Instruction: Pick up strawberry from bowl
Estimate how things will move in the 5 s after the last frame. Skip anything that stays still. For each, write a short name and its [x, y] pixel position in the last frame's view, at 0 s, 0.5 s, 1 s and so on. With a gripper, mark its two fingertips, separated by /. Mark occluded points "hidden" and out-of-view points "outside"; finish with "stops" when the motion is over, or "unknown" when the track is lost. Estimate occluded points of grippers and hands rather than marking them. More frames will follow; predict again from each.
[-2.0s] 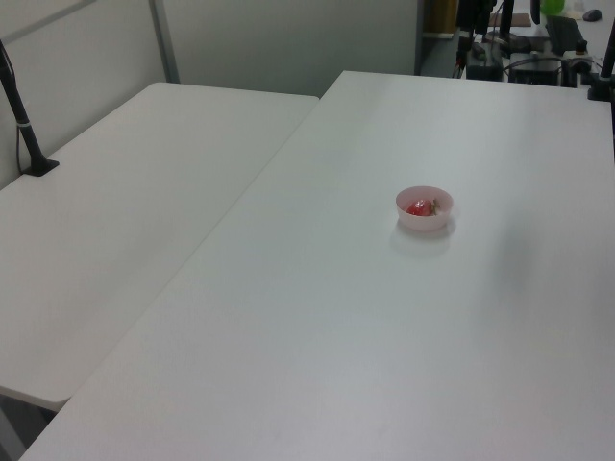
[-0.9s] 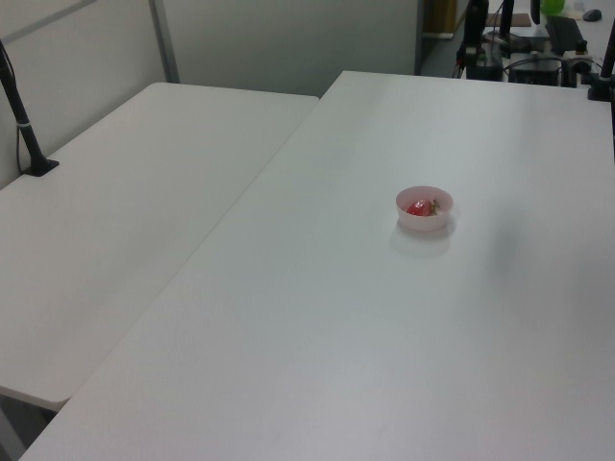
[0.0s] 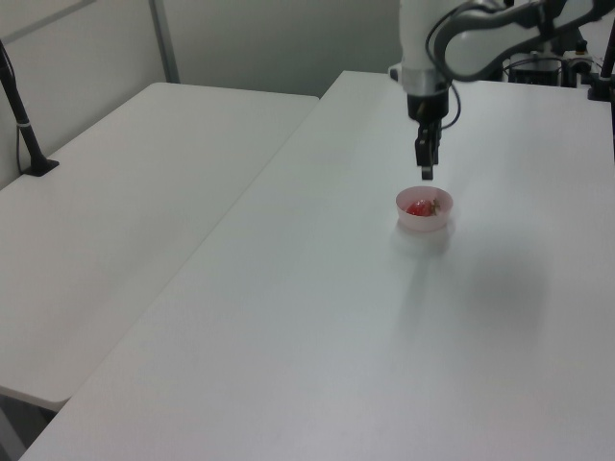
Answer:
gripper: [433, 164]/[428, 178] [421, 197]/[414, 212] [423, 199]/[416, 217] [424, 207]/[418, 226] [419, 205]/[414, 219] [417, 194]/[412, 209] [431, 199]/[416, 217] [429, 203]/[418, 210] [423, 202]/[419, 205] [424, 201]/[416, 207] [442, 195]/[410, 208]

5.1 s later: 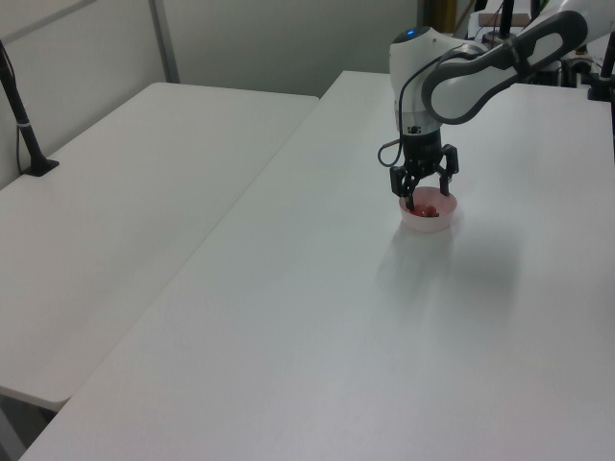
red strawberry: [425, 212] [429, 211] [430, 208] [430, 205] [429, 196] [425, 186] [432, 165] [463, 136] [478, 135] [472, 153] [475, 161]
gripper: [444, 196]/[412, 209] [450, 207]/[423, 220] [444, 212]/[429, 219] [442, 207]/[428, 215] [439, 200]/[425, 207] [436, 189]/[422, 196] [445, 166]/[432, 173] [478, 135]/[470, 142] [493, 135]/[488, 142] [483, 153]/[478, 160] [483, 138]/[471, 154]

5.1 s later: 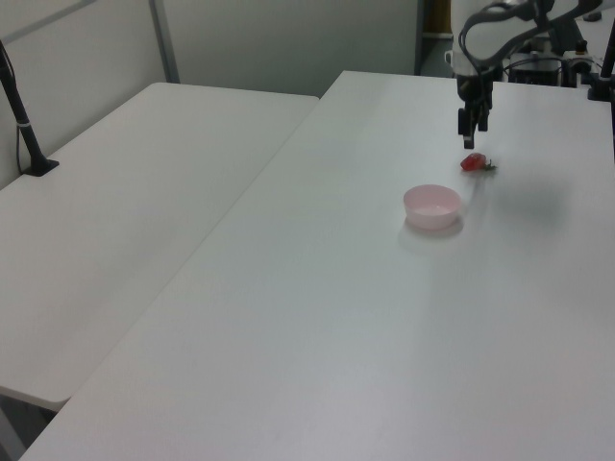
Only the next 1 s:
gripper: [483, 132]/[470, 148] [475, 91]/[460, 107] [472, 66]/[445, 79]

